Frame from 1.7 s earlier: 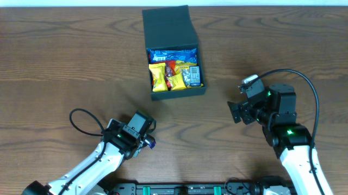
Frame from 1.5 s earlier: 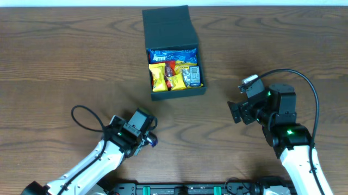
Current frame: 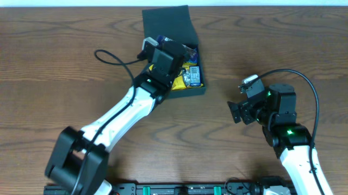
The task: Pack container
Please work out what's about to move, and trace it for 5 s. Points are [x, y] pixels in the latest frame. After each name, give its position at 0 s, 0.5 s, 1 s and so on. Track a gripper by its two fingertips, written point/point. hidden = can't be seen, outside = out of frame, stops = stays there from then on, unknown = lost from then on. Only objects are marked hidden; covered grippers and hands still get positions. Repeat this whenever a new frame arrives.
dark blue snack bar: [177, 48] [179, 53] [186, 50] [186, 55] stops
robot's left gripper: [179, 46]/[179, 45] [181, 50]/[181, 50] [179, 49]/[179, 44] [196, 34]/[198, 29] [194, 27]/[206, 29] [194, 17]/[195, 18] [191, 24]/[191, 24] [185, 34]/[185, 35] [179, 43]/[180, 43] [175, 54]/[175, 55] [175, 59]/[175, 59]

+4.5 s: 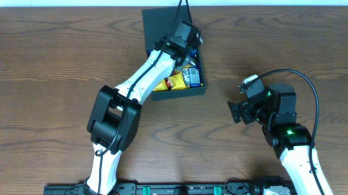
dark blue snack bar: [184, 57] [184, 56] [185, 56] [185, 56] [185, 56] [185, 56] [185, 56] [184, 58] [183, 62] stops
robot's left gripper: [175, 54]/[175, 55] [175, 59]/[175, 59] [180, 32]/[185, 43] [180, 23]/[196, 47] [165, 14]/[184, 35] [168, 16]/[183, 37] [179, 29]/[180, 31] [178, 41]/[178, 41] [174, 49]/[175, 49] [173, 56]/[174, 56] [175, 61]/[175, 61]

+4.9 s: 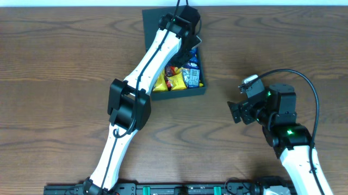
robot's left gripper: [175, 60]/[175, 61] [175, 60]/[175, 60] [175, 62]/[176, 63] [178, 63]/[179, 63] [175, 64]/[175, 64] [158, 39]/[159, 40] [121, 45]/[131, 51] [81, 72]/[119, 80] [92, 99]/[121, 99] [98, 114]/[125, 113] [98, 115]/[125, 114]
robot's right gripper: [229, 102]/[254, 90] [229, 102]/[254, 90] [229, 102]/[254, 90] [229, 102]/[254, 90] [229, 102]/[254, 90] [229, 102]/[254, 90] [229, 102]/[254, 90] [229, 102]/[254, 90] [229, 102]/[254, 90] [229, 98]/[254, 86] [222, 82]/[247, 75]

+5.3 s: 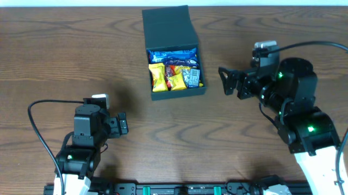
dark blue snack bar: [180, 63] [180, 63] [180, 63] [180, 63] hidden [180, 63] [180, 63] [180, 63] [176, 72] stops
dark green box with hinged lid: [173, 53] [173, 53] [173, 53] [173, 53] [173, 53] [173, 53] [173, 53] [173, 54] [167, 62] stops
robot's right gripper: [220, 67]/[250, 62] [213, 64]/[222, 62] [180, 60]/[180, 60] [162, 84]/[162, 84] [159, 95]/[159, 95] [158, 104]/[158, 104] [151, 88]/[151, 88] [159, 89]/[159, 89] [164, 101]/[164, 101] [163, 71]/[163, 71] [195, 74]/[195, 74]

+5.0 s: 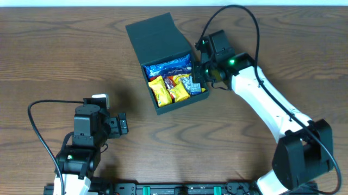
dark blue snack bar: [176, 72] [176, 72] [177, 77] [188, 89] stops
dark green box with hinged lid: [167, 63] [167, 63] [172, 68] [180, 78] stops
robot's right gripper: [195, 74]/[195, 74] [189, 93]/[189, 93] [189, 101]/[189, 101] [193, 114]/[193, 114] [208, 70]/[208, 70] [235, 68]/[235, 68] [225, 55]/[225, 55] [222, 54]/[222, 54] [215, 54]/[215, 54] [211, 55]/[211, 55] [200, 53]/[200, 53]

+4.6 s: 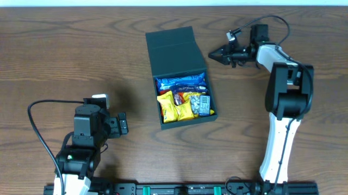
dark blue snack bar: [189, 89] [189, 89] [188, 88] [187, 88] [185, 88] [182, 88] [181, 89] [181, 89] [181, 89] hidden hidden
dark green box with hinged lid: [180, 78] [180, 78] [178, 77] [177, 77] [174, 76] [170, 74] [167, 72] [169, 75] [173, 79] [180, 100] [180, 100]
robot's right gripper: [209, 55]/[209, 55] [199, 54]/[199, 54] [195, 54]/[195, 54] [187, 56]/[187, 56] [185, 49]/[185, 49] [183, 48]/[183, 48] [180, 46]/[180, 46] [176, 41]/[176, 41] [177, 32]/[177, 32] [179, 28]/[179, 28] [184, 45]/[184, 45]

